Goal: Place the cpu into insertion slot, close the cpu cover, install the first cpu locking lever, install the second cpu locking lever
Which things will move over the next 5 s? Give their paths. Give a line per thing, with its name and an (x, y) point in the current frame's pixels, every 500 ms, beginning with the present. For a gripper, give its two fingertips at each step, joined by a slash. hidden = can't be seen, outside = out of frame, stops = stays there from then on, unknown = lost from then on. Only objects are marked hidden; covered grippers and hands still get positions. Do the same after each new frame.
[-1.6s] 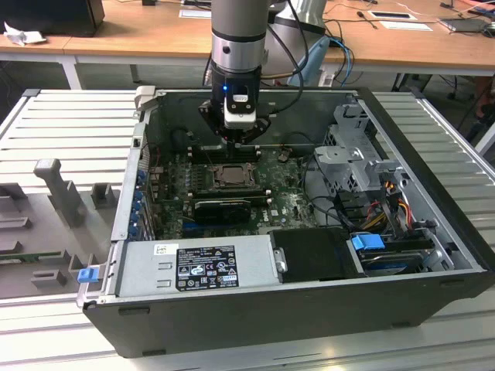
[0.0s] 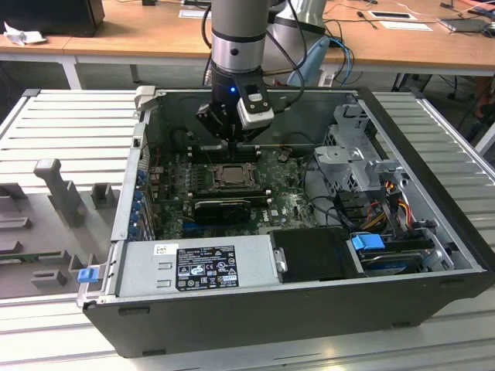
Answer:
gripper: (232, 157)/(232, 156) (232, 157)/(232, 157) (232, 157)/(231, 157) (231, 155)/(231, 155) (222, 153)/(222, 153) (211, 154)/(211, 154) (200, 154)/(200, 154) (194, 154)/(194, 154) (194, 149)/(194, 149) stops

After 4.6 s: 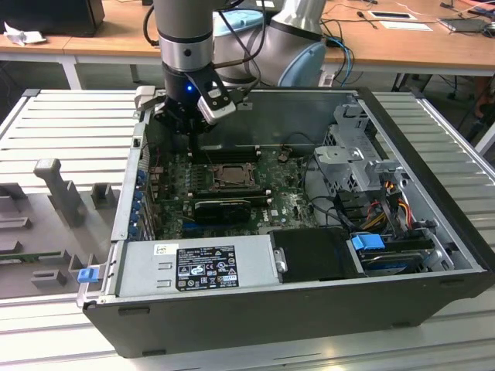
metal CPU locking lever: (207, 155) (208, 154) (210, 153) (211, 153) (212, 152) (213, 152) (214, 152) (215, 152) (223, 155) (229, 158) (229, 158)
gripper: (194, 148)/(194, 148) (197, 148)/(197, 148) (202, 148)/(202, 148) (205, 148)/(204, 148) (206, 148)/(206, 148) (209, 148)/(208, 148) (210, 148)/(210, 148) stops

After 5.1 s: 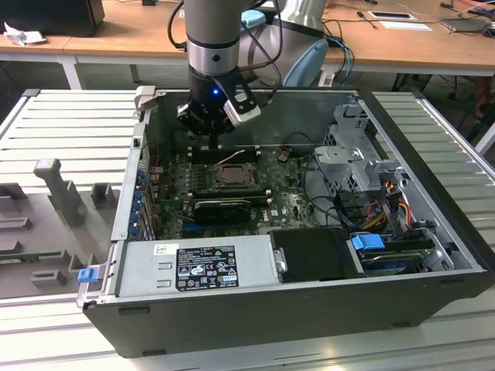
gripper: (214, 148)/(214, 148) (216, 151)/(216, 151) (222, 153)/(221, 153) (223, 154)/(222, 154) (224, 155)/(224, 155) (227, 155)/(227, 155) (229, 155)/(229, 155) (230, 154)/(229, 154) (233, 154)/(233, 154) (236, 155)/(236, 155) (239, 156)/(238, 156)

